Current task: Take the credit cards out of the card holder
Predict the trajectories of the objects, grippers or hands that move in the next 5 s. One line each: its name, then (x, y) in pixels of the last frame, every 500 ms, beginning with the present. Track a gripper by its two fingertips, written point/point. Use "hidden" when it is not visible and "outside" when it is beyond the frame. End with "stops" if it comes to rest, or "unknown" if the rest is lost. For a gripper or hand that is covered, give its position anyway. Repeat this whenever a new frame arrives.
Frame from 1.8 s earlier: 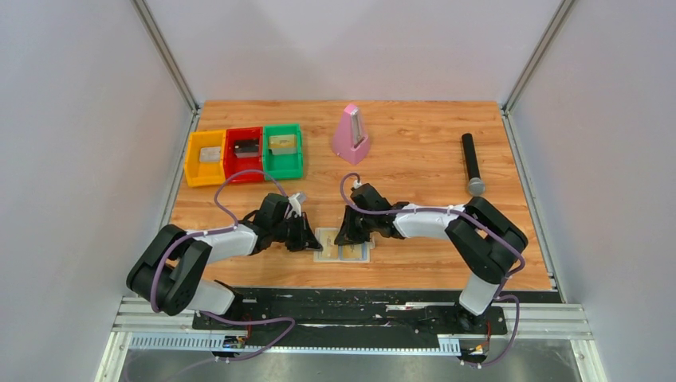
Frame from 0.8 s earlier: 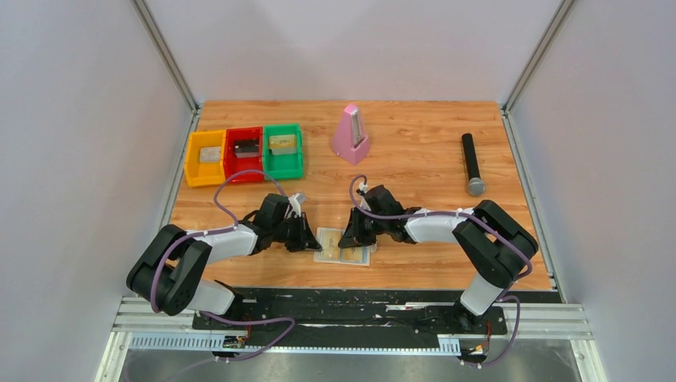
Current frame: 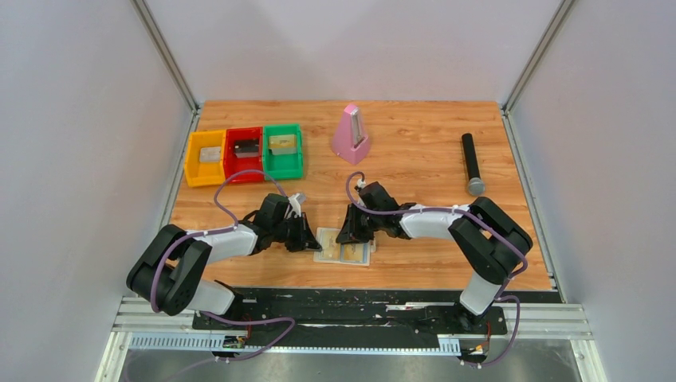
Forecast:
gold credit card: (332, 245) (332, 245) (332, 245) (333, 246) (334, 246) (338, 246) (345, 245) (348, 241) (342, 223) (339, 213) (336, 214)
robot's left gripper: (321, 248)/(321, 248) (321, 248)/(321, 248) (321, 248)/(321, 248) (321, 248)/(321, 248) (321, 248)/(321, 248) (322, 248)/(322, 248) (320, 248)/(320, 248) (319, 236)/(327, 234) (324, 234)/(332, 228) (323, 228)/(329, 221) (322, 223)/(327, 216)
robot's right gripper: (338, 239)/(342, 240) (337, 240)/(341, 240) (340, 240)/(341, 241) (339, 242)/(340, 242) (341, 243)/(342, 243) (345, 242)/(346, 243) (355, 242)/(356, 242) (356, 236)/(356, 237) (349, 221)/(349, 222) (346, 215)/(347, 215) (344, 216)/(344, 216)

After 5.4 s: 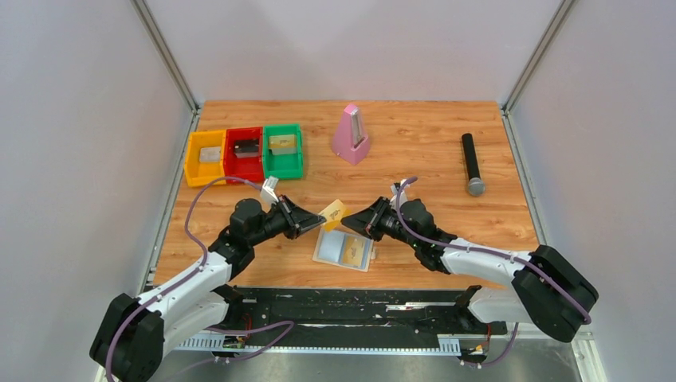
gold credit card: (334, 215) (337, 215) (341, 229) (342, 230) (344, 225) (344, 216) (323, 186) (290, 145) (274, 133) (279, 138) (281, 140)
robot's left gripper: (324, 217)/(324, 217) (328, 208)/(328, 208) (331, 227)/(331, 227) (331, 229)/(331, 229) (332, 220)/(335, 219) (334, 217)/(334, 217) (315, 187)/(315, 187) (277, 140)/(277, 140) (267, 133)/(267, 133) (272, 138)/(272, 138) (275, 134)/(277, 132)
robot's right gripper: (342, 220)/(342, 220) (347, 214)/(356, 217) (344, 219)/(354, 218) (348, 219)/(349, 219) (355, 213)/(355, 214) (359, 208)/(359, 208) (360, 205)/(370, 211) (364, 205)/(377, 211) (362, 204)/(377, 208) stops

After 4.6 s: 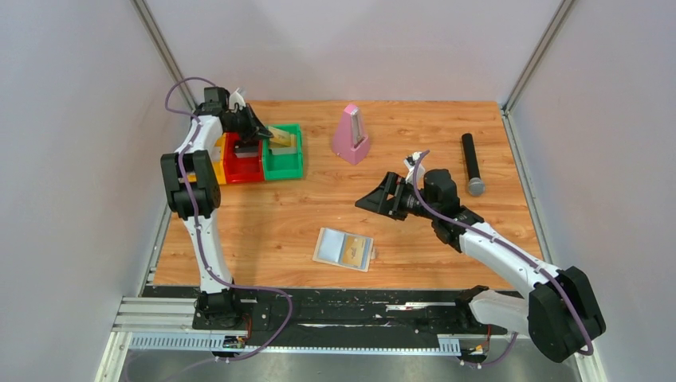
robot's left gripper: (273, 135)/(273, 135) (274, 134)/(277, 132) (269, 130)/(276, 125) (292, 153)/(299, 151) (305, 206)/(312, 205) (321, 226)/(327, 225) (328, 235)/(334, 235) (336, 242)/(341, 241) (339, 246)/(344, 246) stops
robot's right gripper: (357, 202)/(373, 208) (357, 202)/(373, 207) (359, 204)/(378, 211) (360, 224)/(369, 229) (351, 242)/(358, 245) (355, 245)/(361, 248) (356, 247)/(361, 250) (354, 246)/(359, 249) (360, 248)/(365, 250) stops

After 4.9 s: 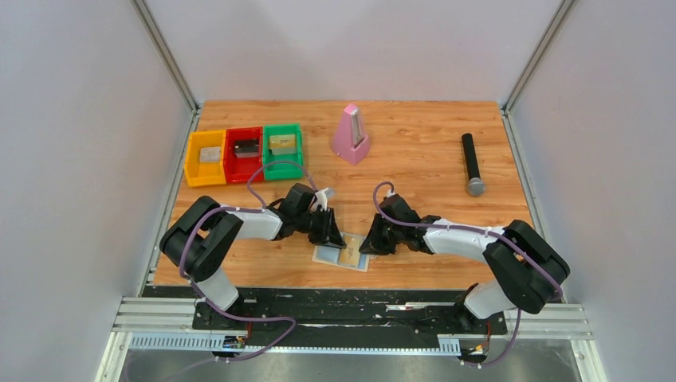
gold credit card: (351, 251) (350, 251) (349, 251) (349, 251) (347, 251) (346, 251) (345, 251) (344, 250) (338, 249) (332, 247) (327, 245)
robot's left gripper: (344, 246)/(346, 246) (345, 246)/(345, 246) (339, 243)/(339, 243) (337, 245)/(337, 245) (337, 245)/(339, 244) (337, 247)/(340, 246) (339, 246)/(339, 246) (339, 246)/(339, 246) (330, 244)/(330, 244) (319, 237)/(319, 237) (316, 233)/(316, 233)
robot's right gripper: (360, 250)/(362, 251) (360, 250)/(362, 251) (358, 249)/(360, 250) (358, 248)/(362, 250) (357, 248)/(361, 249) (355, 249)/(357, 250) (355, 249)/(357, 250) (355, 249)/(357, 250) (355, 249)/(357, 250) (358, 248)/(361, 249) (350, 235)/(361, 238)

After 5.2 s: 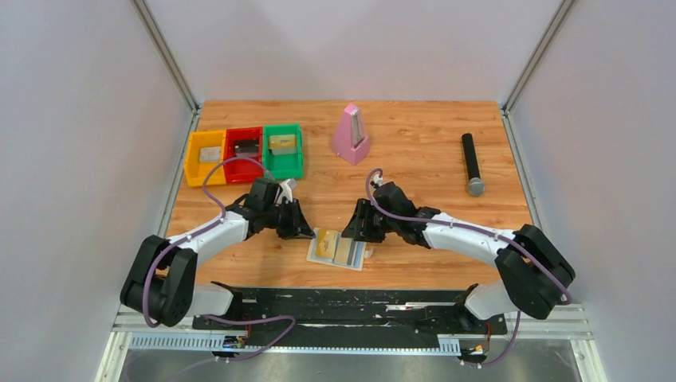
gold credit card: (327, 245) (324, 244) (323, 244) (320, 246) (318, 244) (313, 241) (320, 226) (328, 224) (335, 238) (336, 245) (334, 239)
robot's left gripper: (313, 235)/(314, 235) (313, 239)/(316, 238) (314, 242)/(318, 240) (315, 242)/(320, 241) (316, 241)/(316, 241) (310, 237)/(310, 237) (319, 222)/(319, 222) (323, 219)/(324, 218) (322, 217)/(325, 218) (324, 229)/(327, 230) (326, 228)/(326, 228)
robot's right gripper: (343, 235)/(353, 238) (327, 237)/(339, 240) (324, 238)/(336, 241) (322, 240)/(329, 241) (326, 239)/(332, 241) (332, 237)/(339, 238) (324, 232)/(332, 232) (331, 234)/(331, 234) (343, 252)/(343, 252) (345, 257)/(345, 257) (343, 254)/(345, 249)

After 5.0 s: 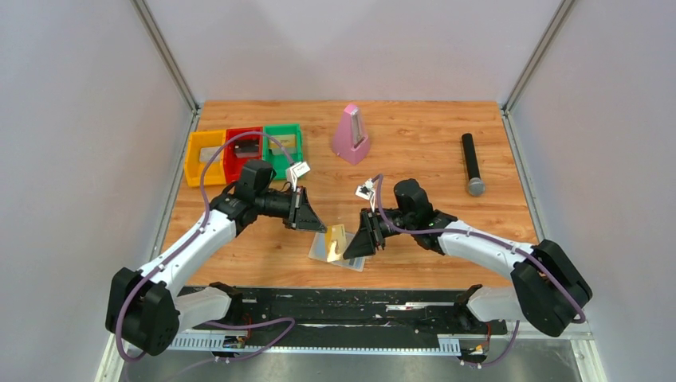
gold credit card: (335, 243) (316, 194) (282, 147) (277, 132) (284, 132) (285, 135) stops
robot's left gripper: (326, 229)/(326, 229) (304, 188)/(304, 188) (269, 146)/(269, 146) (263, 131)/(263, 131) (273, 130)/(273, 130) (275, 132)/(275, 132) (276, 134)/(276, 134) stops
robot's right gripper: (343, 255)/(345, 251) (344, 242)/(354, 230) (344, 237)/(356, 227) (338, 232)/(351, 224) (337, 229)/(352, 223) (340, 226)/(354, 220) (340, 224)/(355, 219) stops

